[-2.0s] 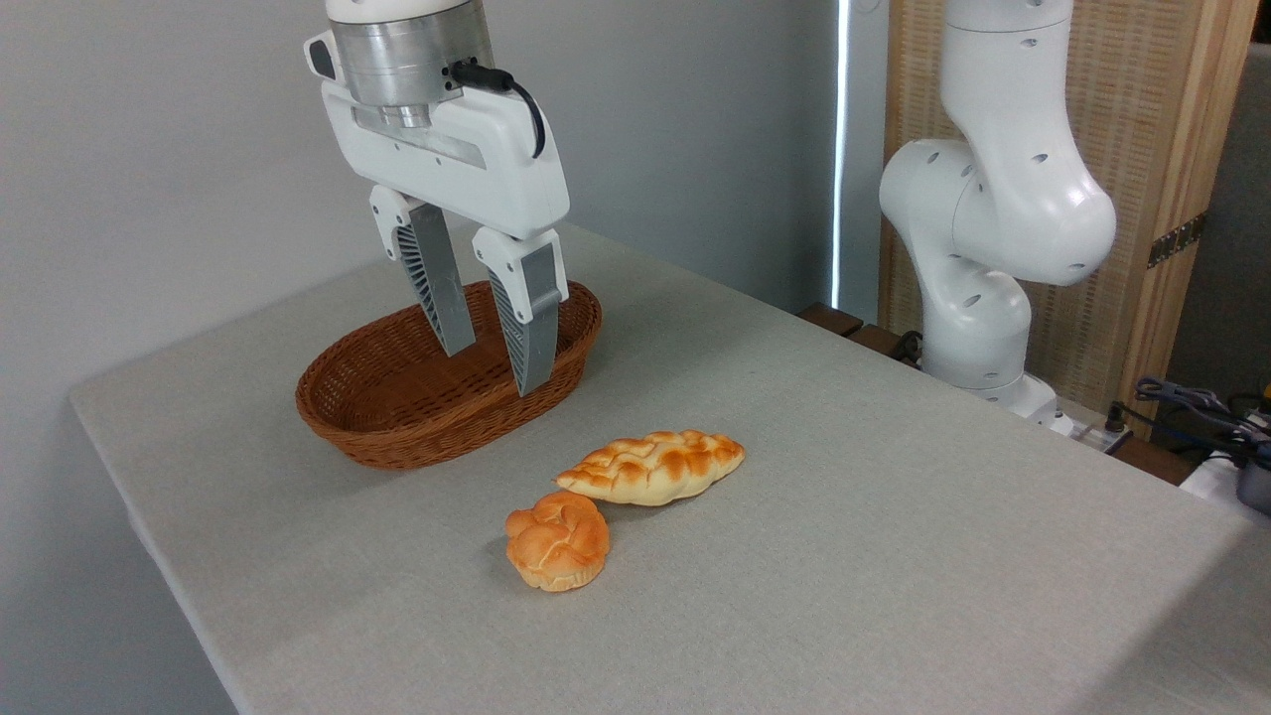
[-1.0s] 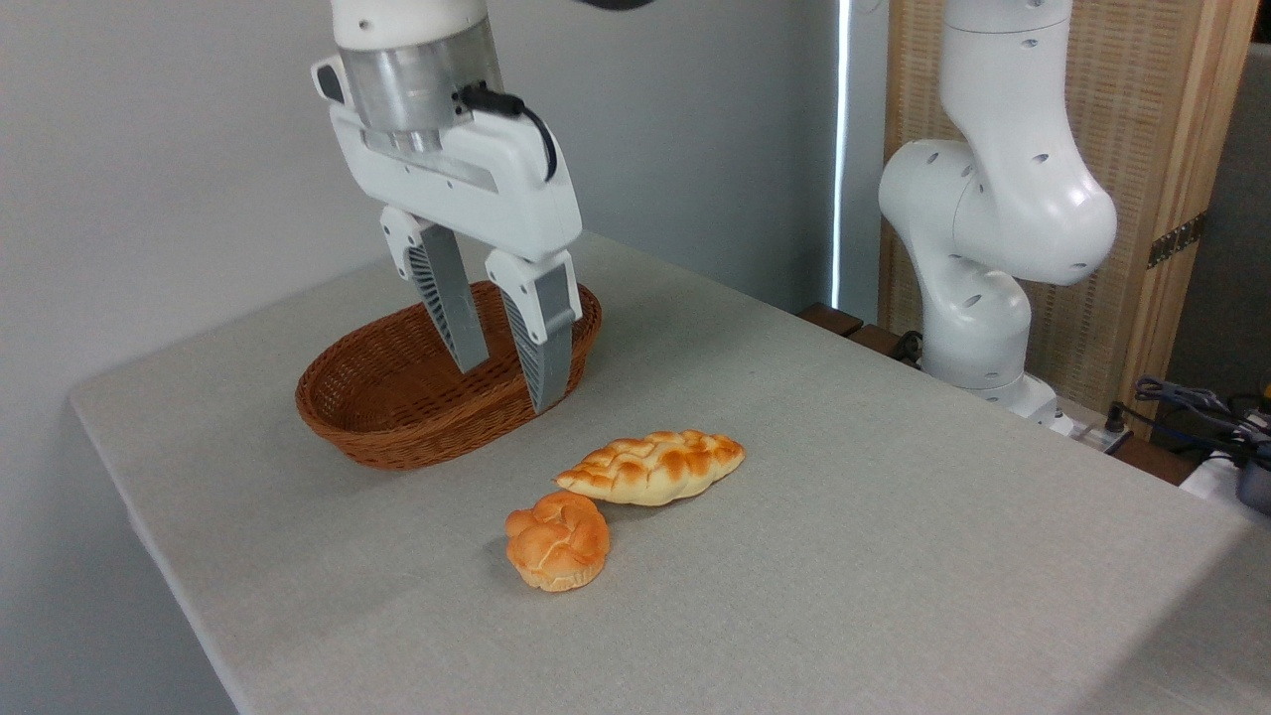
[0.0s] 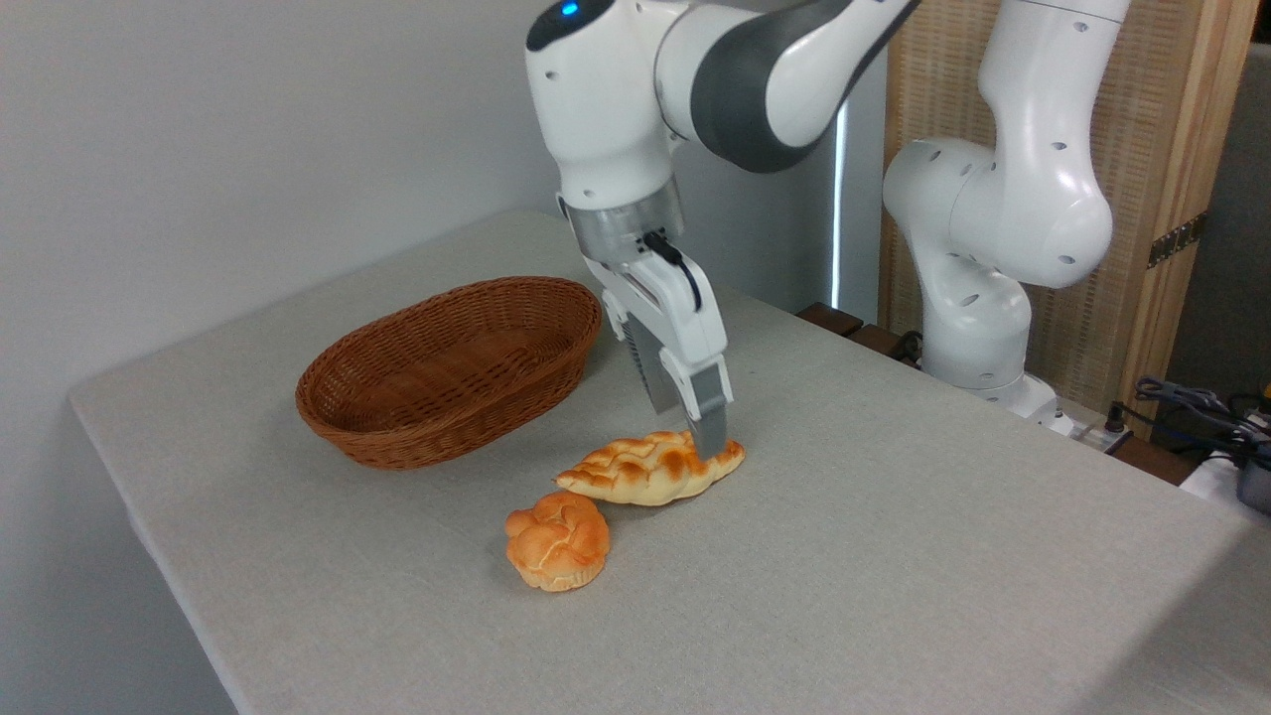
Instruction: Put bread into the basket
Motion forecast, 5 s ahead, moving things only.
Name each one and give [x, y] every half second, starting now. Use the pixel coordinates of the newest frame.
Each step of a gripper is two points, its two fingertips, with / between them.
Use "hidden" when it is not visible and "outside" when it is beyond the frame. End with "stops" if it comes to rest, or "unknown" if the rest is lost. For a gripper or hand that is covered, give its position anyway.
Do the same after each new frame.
white gripper with grey fingers: [667, 409]/[711, 455] [675, 431]/[719, 477] [675, 429]/[721, 477] [660, 414]/[711, 465] [651, 415]/[701, 467] [643, 422]/[690, 475] [649, 426]/[688, 480] [656, 431]/[695, 486] [664, 440]/[701, 491] [658, 445]/[690, 491] [652, 451]/[680, 491]

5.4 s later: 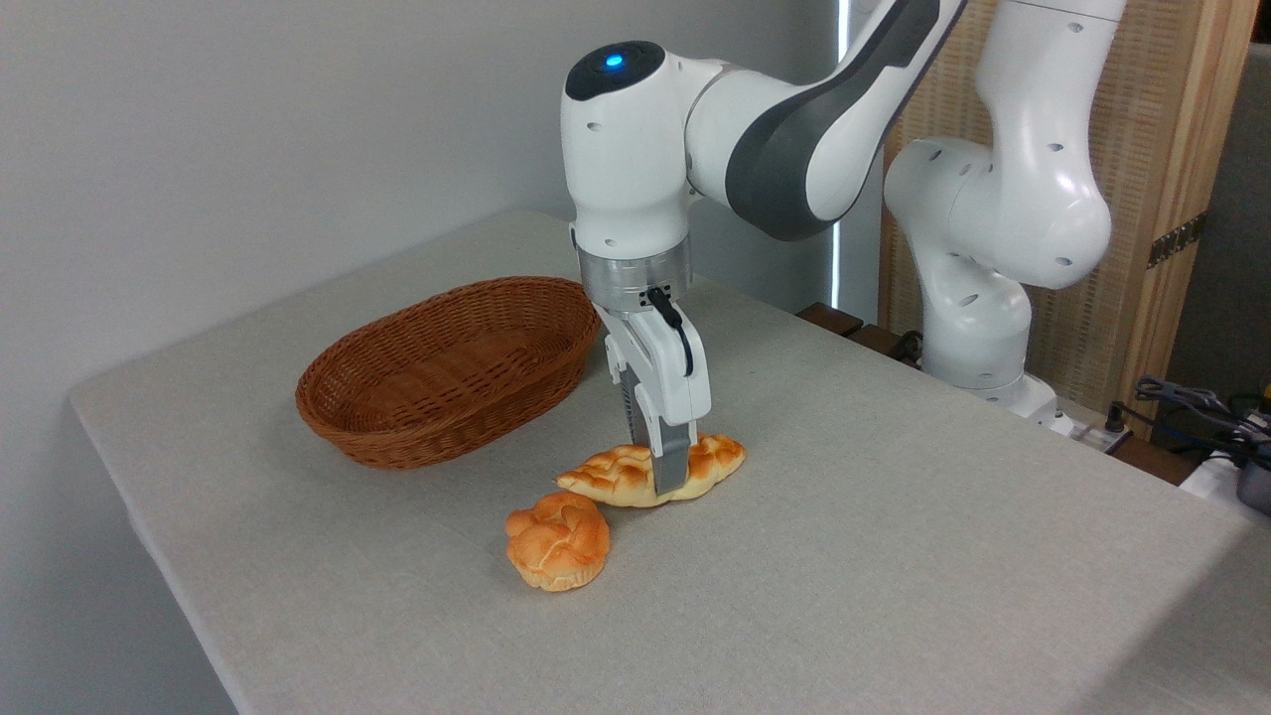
long braided bread loaf: [653, 473] [616, 430] [459, 344] [414, 355] [416, 369] [424, 389] [431, 397] stops
white gripper with grey fingers: [647, 455]/[671, 491] [610, 411]/[634, 445] [455, 324]/[481, 353] [407, 337]/[431, 363] [408, 351]/[431, 375] [405, 350]/[438, 382] [405, 334]/[443, 369] [414, 296]/[463, 333] [459, 296]/[516, 337] [471, 328]/[532, 373] [477, 336]/[540, 380]

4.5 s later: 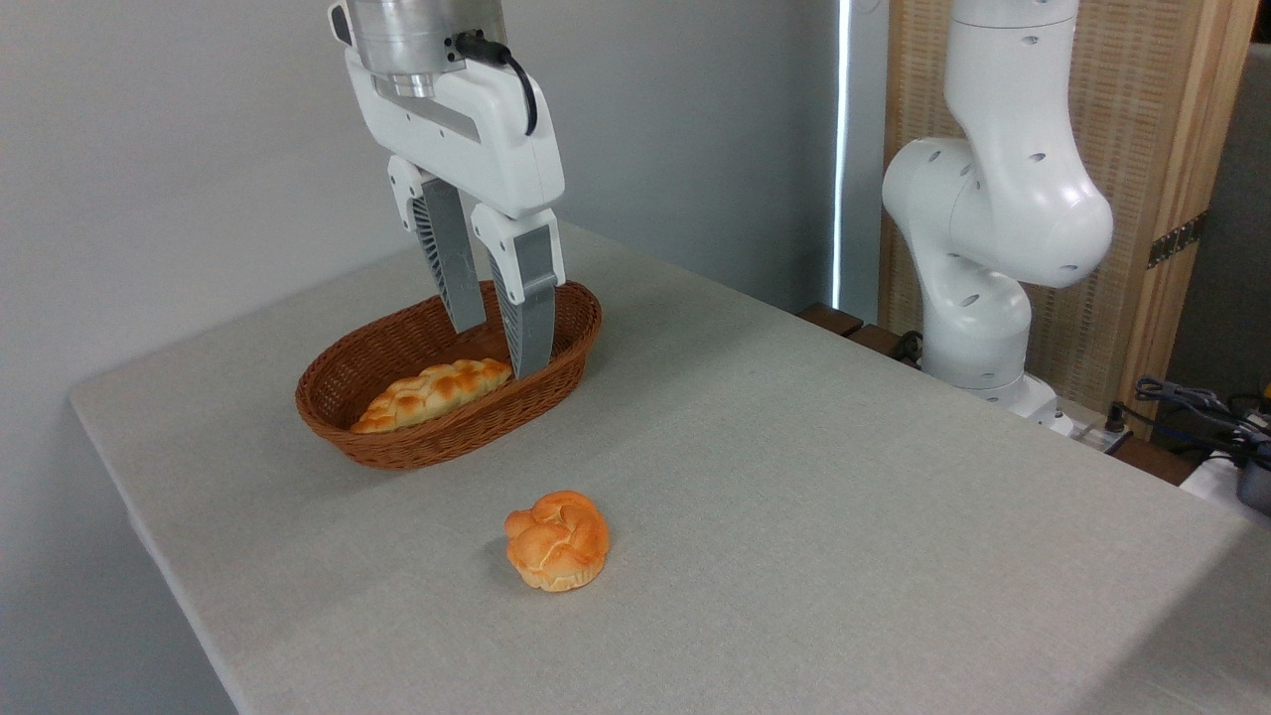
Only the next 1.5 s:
white gripper with grey fingers: [471, 328]/[532, 373] [477, 336]/[540, 380] [483, 345]/[548, 387] [487, 350]/[552, 391]

